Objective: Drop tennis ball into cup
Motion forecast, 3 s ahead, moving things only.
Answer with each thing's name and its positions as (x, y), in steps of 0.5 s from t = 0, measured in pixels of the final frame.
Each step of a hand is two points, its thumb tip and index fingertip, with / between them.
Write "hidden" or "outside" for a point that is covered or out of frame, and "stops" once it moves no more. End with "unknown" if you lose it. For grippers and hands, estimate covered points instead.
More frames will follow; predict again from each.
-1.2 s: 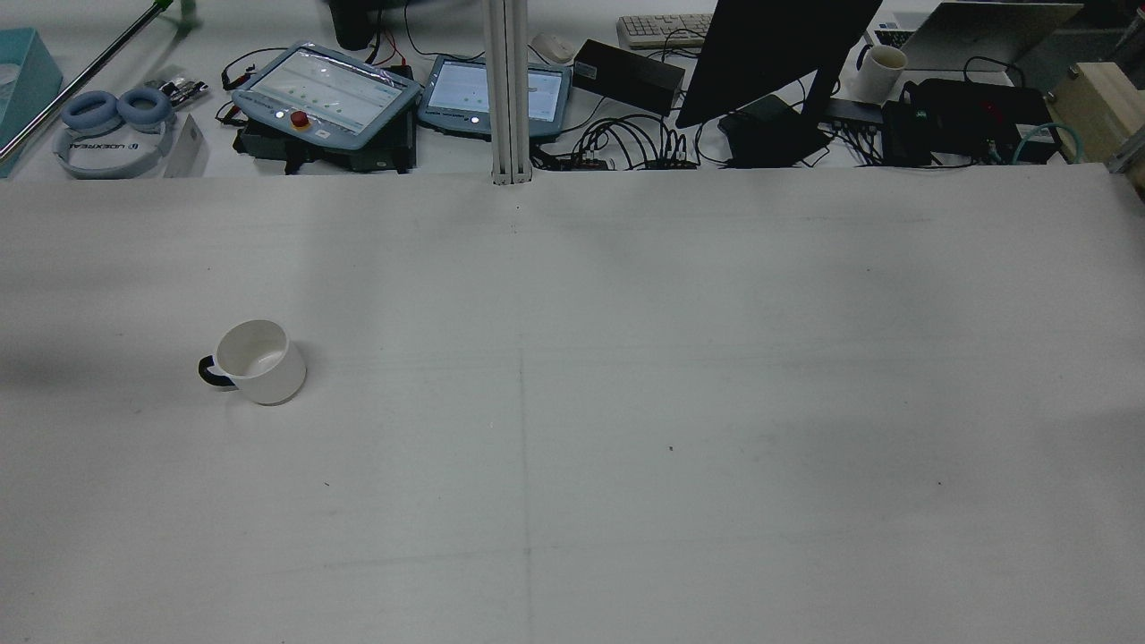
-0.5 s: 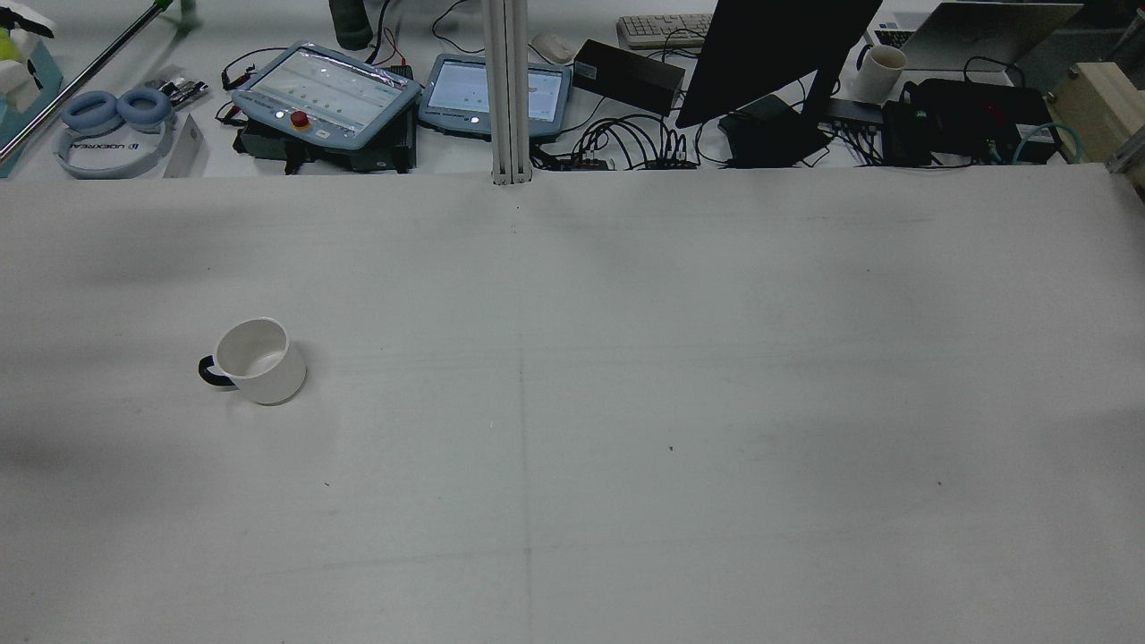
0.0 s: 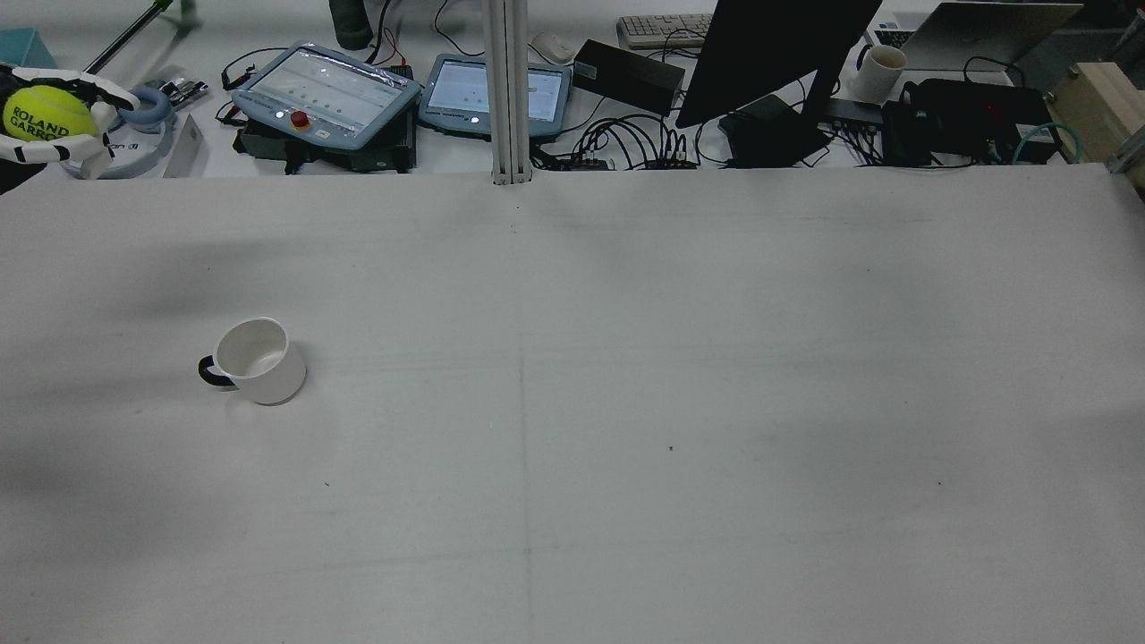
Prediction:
yellow tennis ball: (50, 118) (140, 200) (163, 245) (179, 266) (194, 281) (257, 351) (258, 354)
black and white robot hand: (98, 147)/(140, 104) (181, 225)/(226, 181) (200, 269)/(251, 228) (201, 284)/(247, 213) (199, 294)/(239, 185) (193, 293)/(229, 184) (163, 254)/(191, 143)

